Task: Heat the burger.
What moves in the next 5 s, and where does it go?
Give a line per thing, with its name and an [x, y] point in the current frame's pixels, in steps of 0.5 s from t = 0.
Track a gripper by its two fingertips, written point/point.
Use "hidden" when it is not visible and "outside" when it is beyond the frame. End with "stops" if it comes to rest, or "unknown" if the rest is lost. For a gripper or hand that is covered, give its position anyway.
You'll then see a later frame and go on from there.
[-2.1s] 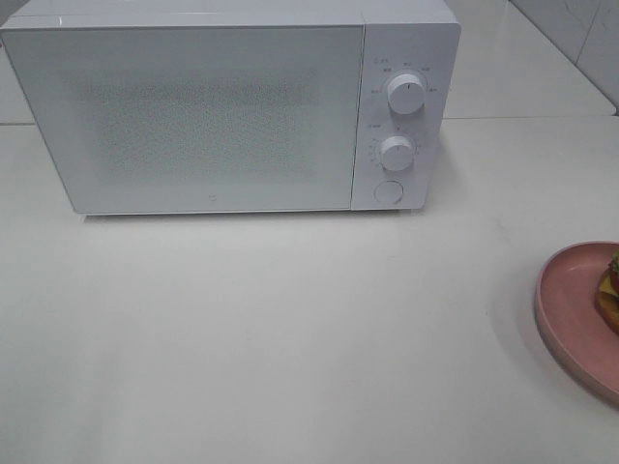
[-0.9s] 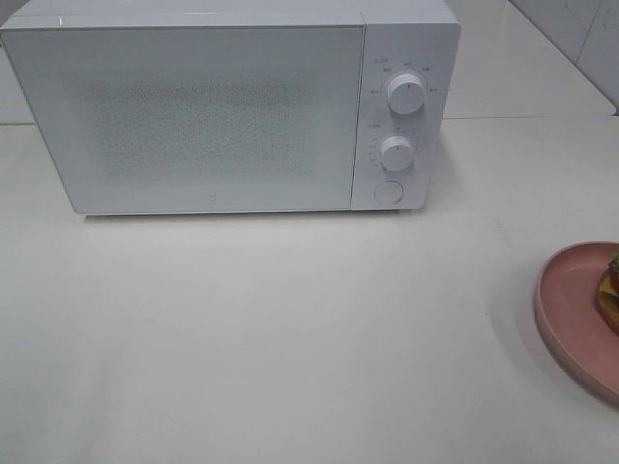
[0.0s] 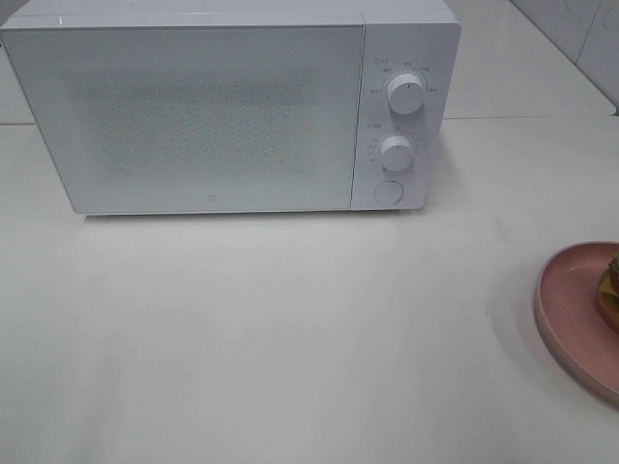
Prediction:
black robot gripper: outside [584, 104]/[590, 91] [542, 116]/[548, 103] [490, 152]/[496, 140] [442, 190]/[447, 177] [414, 215]/[420, 200] [417, 214]/[423, 203] [439, 213]/[442, 204] [440, 222]/[441, 213] [435, 221]/[436, 213] [429, 220]/[430, 213]

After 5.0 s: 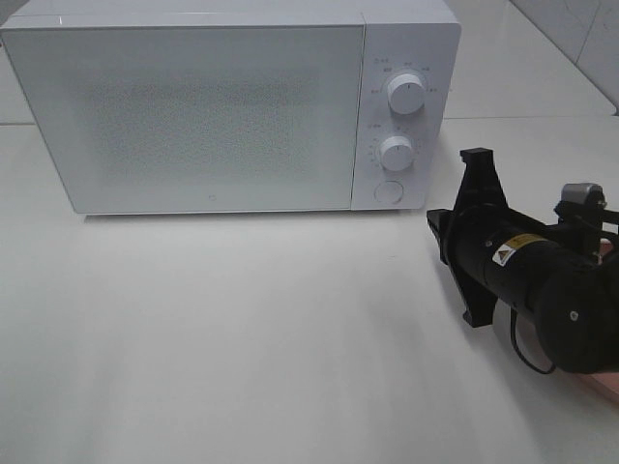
white microwave door: [196, 120] [196, 120] [196, 120] [196, 120] [196, 120] [196, 120] [187, 139] [171, 170] [133, 199] [99, 222] [99, 222]
black robot gripper: [429, 220]/[430, 213] [402, 212]/[403, 206] [383, 203]/[384, 196] [385, 201]/[386, 194] [388, 197]/[389, 190] [385, 194]/[386, 187] [381, 193]/[382, 186] [379, 192]/[380, 186] stops

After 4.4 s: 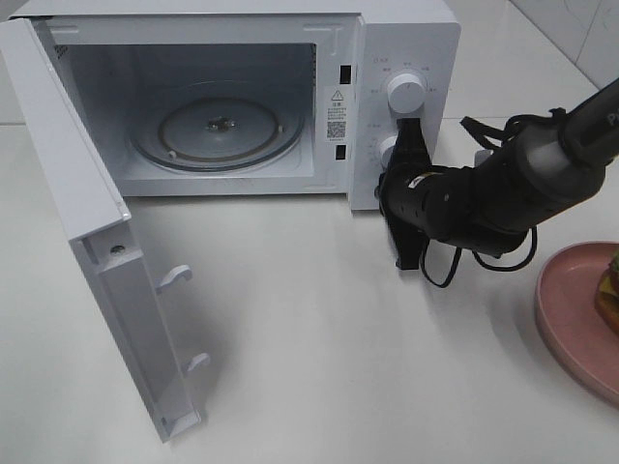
black robot gripper: [379, 192]/[380, 185] [378, 196]/[381, 187] [376, 200]/[381, 190] [403, 238]/[411, 229] [448, 299]/[460, 293] [547, 313]/[562, 308] [551, 302]/[589, 290] [539, 310]/[593, 296] [521, 339]/[594, 321] [511, 354]/[592, 339] [531, 344]/[570, 335]

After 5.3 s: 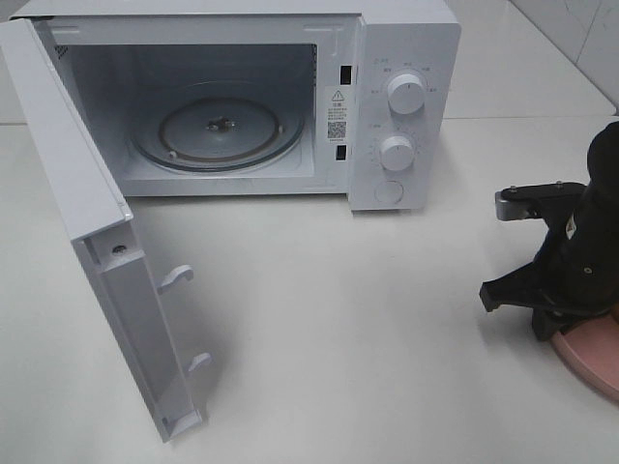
pink plate: [617, 322] [617, 317] [617, 313] [617, 305] [617, 295] [617, 300] hidden [617, 290] [617, 286] [613, 277] [584, 271]
burger: hidden hidden hidden hidden hidden hidden hidden hidden hidden [609, 226] [579, 222]
black robot gripper: [542, 338]/[560, 331] [553, 338]/[570, 329] [564, 337]/[579, 328] [577, 332]/[591, 323] [591, 326]/[605, 316] [595, 352]/[607, 339] [617, 353]/[617, 338] [617, 349]/[617, 334] [617, 342]/[617, 327] [600, 322]/[603, 306] [579, 308]/[582, 292]

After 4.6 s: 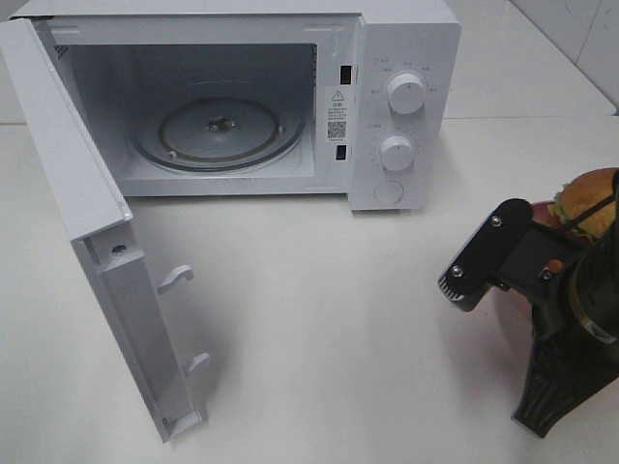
pink plate: [611, 275] [577, 270] [543, 266] [502, 263] [450, 262] [415, 262] [382, 263] [362, 263] [345, 262] [318, 217] [283, 209]
burger: [609, 226] [572, 221] [534, 216] [487, 214] [419, 217] [378, 221] [343, 223] [323, 224] [307, 225] [283, 181] [247, 175]
black robot gripper: [596, 317]/[599, 302] [575, 306]/[577, 290] [553, 295]/[556, 279] [526, 287]/[529, 270] [486, 285]/[488, 267] [462, 287]/[464, 269] [444, 289]/[446, 272] [439, 289]/[441, 271] [437, 287]/[440, 270] [404, 237]/[407, 220] [363, 227]/[366, 212]

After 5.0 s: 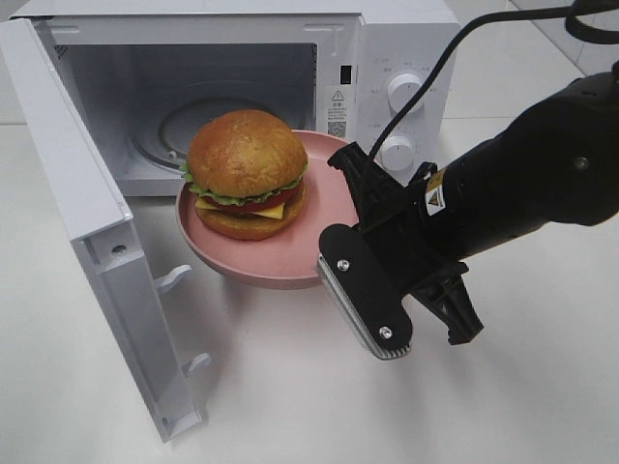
pink plate: [283, 209] [264, 194] [245, 178] [229, 165] [217, 156] [214, 142] [214, 134] [214, 129] [213, 125] [209, 124] [205, 124]
burger: [247, 175] [230, 159] [212, 144] [201, 133] [192, 126] [193, 107] [194, 98] [196, 93] [194, 90] [189, 91] [185, 92]
black robot gripper: [363, 227]/[366, 212] [330, 209]/[333, 193] [297, 190]/[300, 175] [268, 174]/[271, 160] [250, 164]/[253, 152] [239, 150]/[241, 138] [235, 144]/[237, 132] [232, 140]/[234, 129] [229, 140]/[231, 126] [227, 146]/[228, 124] [227, 158]/[227, 121]

